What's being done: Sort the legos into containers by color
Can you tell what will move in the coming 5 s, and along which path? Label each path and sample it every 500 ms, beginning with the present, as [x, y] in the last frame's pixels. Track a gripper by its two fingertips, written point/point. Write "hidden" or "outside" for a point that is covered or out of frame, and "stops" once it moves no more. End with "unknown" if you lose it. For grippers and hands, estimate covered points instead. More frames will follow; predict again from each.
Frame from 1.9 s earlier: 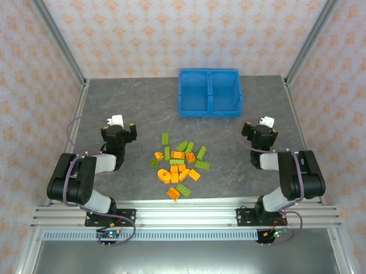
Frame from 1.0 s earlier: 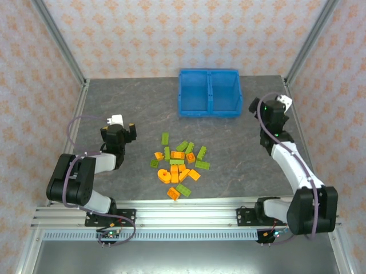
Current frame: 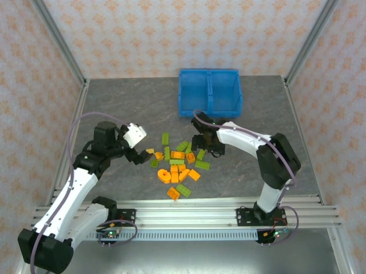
long green lego brick: [201, 153] [203, 155] hidden [218, 88] [217, 96] [216, 102] [216, 102] [216, 102] [216, 102] [216, 102] hidden
robot's left gripper: [139, 131]/[152, 149] [142, 132]/[154, 151] [143, 129]/[156, 148] [142, 129]/[156, 146] [143, 129]/[156, 146] [146, 121]/[163, 133] [183, 138]/[197, 143] [185, 149]/[192, 152] [194, 137]/[199, 138] [220, 86]/[225, 87] [217, 93]/[221, 94]
robot's right gripper: [198, 148]/[217, 151] [202, 153]/[207, 154] [218, 106]/[221, 106] [224, 88]/[227, 88] [218, 93]/[225, 94] [232, 93]/[244, 96] [243, 117]/[264, 127] [245, 120]/[266, 129] [247, 119]/[268, 129] [250, 118]/[271, 129] [254, 121]/[275, 133]

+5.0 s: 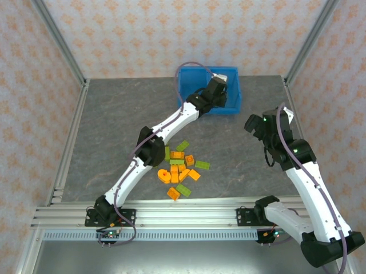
orange lego block: [190, 160] [190, 160] [190, 160] [190, 160] hidden hidden hidden [190, 100] stops
robot's left gripper: [217, 93]/[221, 94] [215, 89]/[224, 91] [188, 73]/[204, 77] [145, 120]/[163, 136] [140, 141]/[153, 161] [142, 131]/[157, 150] [143, 129]/[159, 147] [143, 129]/[160, 147] [143, 129]/[160, 147] [147, 132]/[162, 151] [148, 133]/[163, 152]
robot's right gripper: [254, 121]/[275, 133] [254, 123]/[276, 134] [228, 130]/[249, 136] [185, 158]/[202, 152] [185, 161]/[192, 158] [186, 138]/[192, 136] [191, 78]/[197, 78] [186, 95]/[194, 96] [194, 98]/[205, 98] [191, 169]/[203, 162] [191, 178]/[200, 173]

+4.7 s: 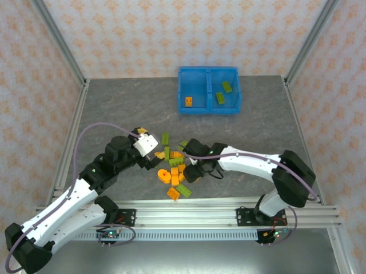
orange lego brick: [194, 175] hidden hidden hidden hidden [189, 99] stops
robot's left gripper: [148, 133]/[163, 152] [149, 133]/[163, 152] [150, 133]/[164, 152] [149, 132]/[164, 151] [149, 133]/[164, 151] [150, 133]/[164, 152] [153, 135]/[166, 154] [155, 142]/[166, 162] [155, 143]/[166, 163] [155, 142]/[165, 162] [155, 140]/[166, 160]
robot's right gripper: [190, 176]/[201, 169] [193, 177]/[199, 173] [204, 132]/[211, 130] [193, 81]/[199, 81] [187, 96]/[195, 97] [196, 94]/[208, 93] [207, 166]/[214, 150] [202, 171]/[205, 157] [202, 165]/[204, 159] [206, 143]/[209, 139] [224, 76]/[229, 76]

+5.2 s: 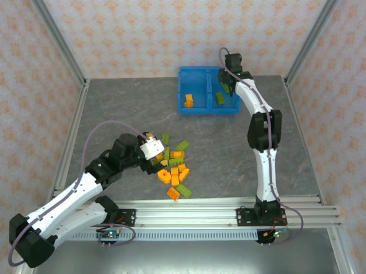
orange lego brick: [184, 175] [184, 175] [184, 175] [184, 175] [184, 175] [185, 174] hidden [197, 99] [197, 94] [198, 91] [198, 91]
robot's left gripper: [155, 139]/[166, 160] [155, 139]/[166, 159] [163, 129]/[178, 143] [175, 157]/[187, 166] [179, 170]/[186, 175] [184, 171]/[187, 173] [185, 91]/[188, 92] [192, 90]/[199, 92] [188, 80]/[196, 81] [145, 104]/[161, 116] [136, 136]/[150, 156]
robot's right gripper: [222, 76]/[227, 76] [217, 81]/[226, 83] [220, 96]/[231, 98] [221, 124]/[237, 125] [224, 125]/[241, 126] [225, 126]/[242, 128] [220, 135]/[235, 134] [222, 134]/[237, 133] [218, 136]/[232, 135] [188, 172]/[195, 159] [181, 172]/[183, 166]

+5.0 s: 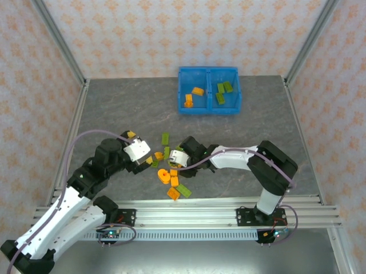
small orange lego piece: [182, 166] [180, 159] hidden hidden [183, 95] stops
robot's left gripper: [136, 136]/[150, 156] [138, 148]/[148, 169] [144, 136]/[158, 156] [144, 135]/[158, 155] [144, 136]/[158, 155] [144, 136]/[157, 156] [132, 133]/[149, 150] [130, 134]/[147, 150] [133, 134]/[148, 152] [147, 141]/[158, 162] [152, 144]/[161, 166]
robot's right gripper: [181, 172]/[183, 166] [183, 162]/[184, 160] [192, 86]/[194, 86] [188, 92]/[190, 92] [188, 95]/[193, 95] [180, 126]/[191, 123] [160, 129]/[173, 127] [162, 137]/[172, 136] [170, 139]/[175, 139] [218, 96]/[223, 98] [221, 87]/[226, 89]

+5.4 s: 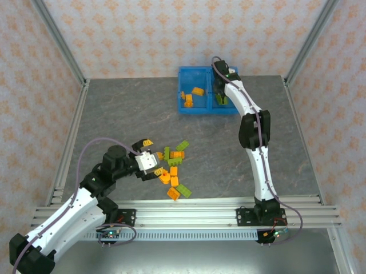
long green lego brick: [184, 190] [184, 190] [184, 190] [184, 188] [185, 185] [192, 165] [214, 97] [220, 89] [219, 89] stops
robot's left gripper: [153, 145]/[162, 166] [142, 138]/[155, 158] [143, 138]/[155, 158] [142, 139]/[154, 158] [142, 139]/[154, 159] [142, 139]/[154, 159] [143, 140]/[155, 159] [144, 139]/[156, 159] [145, 137]/[159, 156] [157, 155]/[174, 160] [165, 185]/[184, 194]
robot's right gripper: [220, 90]/[228, 91] [208, 113]/[221, 113] [184, 189]/[194, 176] [183, 197]/[191, 183] [185, 190]/[191, 182] [191, 178]/[195, 174] [213, 90]/[217, 90] [215, 85]/[222, 86] [219, 82]/[230, 83] [223, 103]/[238, 106] [221, 116]/[238, 119]

